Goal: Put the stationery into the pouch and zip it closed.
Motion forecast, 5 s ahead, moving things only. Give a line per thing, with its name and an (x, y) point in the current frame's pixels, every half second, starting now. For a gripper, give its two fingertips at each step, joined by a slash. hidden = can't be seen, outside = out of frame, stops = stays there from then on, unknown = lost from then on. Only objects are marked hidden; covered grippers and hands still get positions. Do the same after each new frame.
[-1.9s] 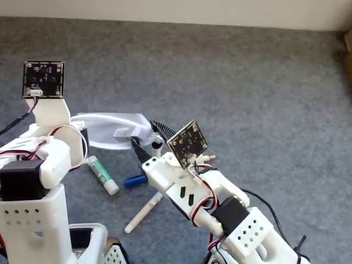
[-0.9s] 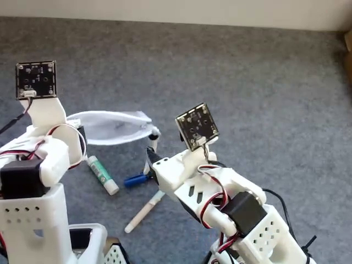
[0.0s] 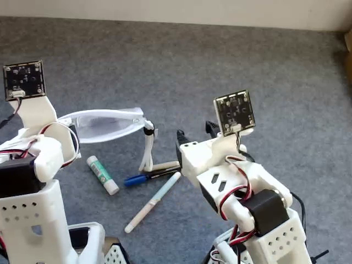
beige pen: (179, 163) (179, 163) (179, 163) (179, 163) (179, 163) (179, 163) (181, 164) (182, 155) (183, 137) (188, 126) (185, 121)
blue and black marker: (161, 173) (161, 173) (161, 173) (161, 173) (161, 173) (161, 173) (166, 185) (169, 193) stops
pastel pink and blue pen: (153, 202) (153, 202) (153, 202) (153, 202) (153, 202) (153, 202) (156, 206) stops
right gripper: (179, 131)/(207, 122) (182, 129)/(210, 123) (188, 136)/(213, 133) (194, 143)/(216, 143) (194, 153)/(214, 154) (195, 156)/(212, 158) (197, 146)/(207, 148) (197, 131)/(204, 131) (196, 109)/(204, 110) (200, 96)/(209, 97) (195, 93)/(205, 94)

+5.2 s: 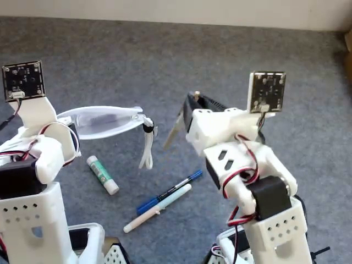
beige pen: (180, 121) (153, 117) (142, 114) (129, 125) (124, 132) (124, 104) (125, 95) (124, 103) (125, 110) (122, 117) (120, 119)
right gripper: (190, 94)/(200, 95) (156, 96)/(166, 92) (145, 90)/(156, 87) (133, 101)/(143, 96) (131, 110)/(142, 103) (135, 84)/(146, 79) (134, 76)/(144, 71) (128, 85)/(142, 76) (124, 94)/(144, 78) (123, 97)/(147, 78) (128, 105)/(149, 87)

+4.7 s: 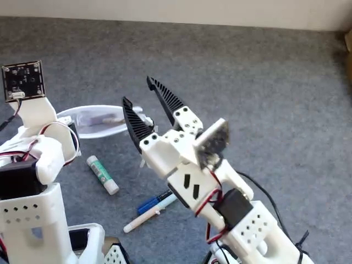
blue and black marker: (169, 193) (169, 193) (169, 193) (169, 193) (169, 193) (169, 193) (169, 191) (170, 181) (171, 172) (173, 163) (176, 155)
pastel pink and blue pen: (157, 208) (157, 208) (157, 208) (157, 208) (157, 208) (157, 208) (160, 210) (172, 217) (184, 224) (189, 227) (189, 227)
right gripper: (124, 97)/(148, 77) (130, 111)/(150, 94) (149, 130)/(169, 120) (165, 149)/(185, 145) (169, 165)/(188, 162) (179, 174)/(196, 170) (185, 176)/(200, 171) (184, 157)/(196, 154) (182, 139)/(192, 138) (183, 126)/(192, 126) (186, 117)/(195, 117)

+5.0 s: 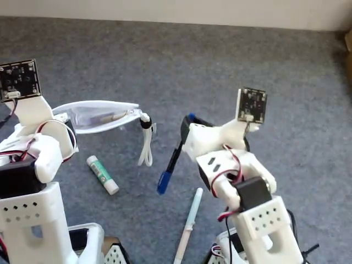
blue and black marker: (176, 155) (178, 150) (180, 148) (175, 143) (164, 124) (150, 111) (132, 93) (122, 89) (115, 99) (107, 120) (103, 121)
right gripper: (186, 117)/(195, 117) (189, 113)/(199, 112) (191, 111)/(201, 111) (185, 107)/(196, 105) (174, 92)/(186, 88) (164, 84)/(179, 80) (143, 65)/(157, 60) (127, 60)/(140, 55) (120, 61)/(135, 53) (122, 63)/(143, 49) (124, 73)/(146, 60)

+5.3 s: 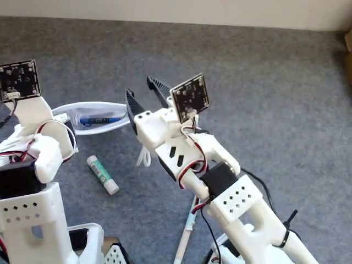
pastel pink and blue pen: (189, 227) (189, 227) (189, 227) (189, 227) (189, 227) (189, 227) (189, 227) (188, 227) (185, 223) (181, 211) (180, 208)
right gripper: (128, 89)/(149, 77) (145, 119)/(165, 112) (159, 145)/(180, 143) (168, 169)/(188, 165) (175, 182)/(193, 178) (184, 190)/(202, 188) (189, 195)/(204, 193) (192, 196)/(201, 196) (190, 190)/(197, 191) (187, 178)/(194, 178) (186, 173)/(194, 173)

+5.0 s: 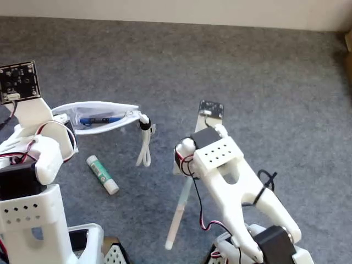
pastel pink and blue pen: (180, 208) (175, 194) (167, 178) (161, 146) (153, 115) (147, 91) (138, 86) (113, 106) (109, 117) (106, 119) (103, 117)
right gripper: (186, 173)/(194, 173) (182, 155)/(191, 155) (175, 137)/(184, 138) (170, 109)/(182, 110) (168, 79)/(181, 82) (166, 60)/(181, 62) (155, 56)/(169, 58) (121, 89)/(135, 86) (109, 100)/(123, 91) (115, 101)/(130, 89) (127, 118)/(144, 107)

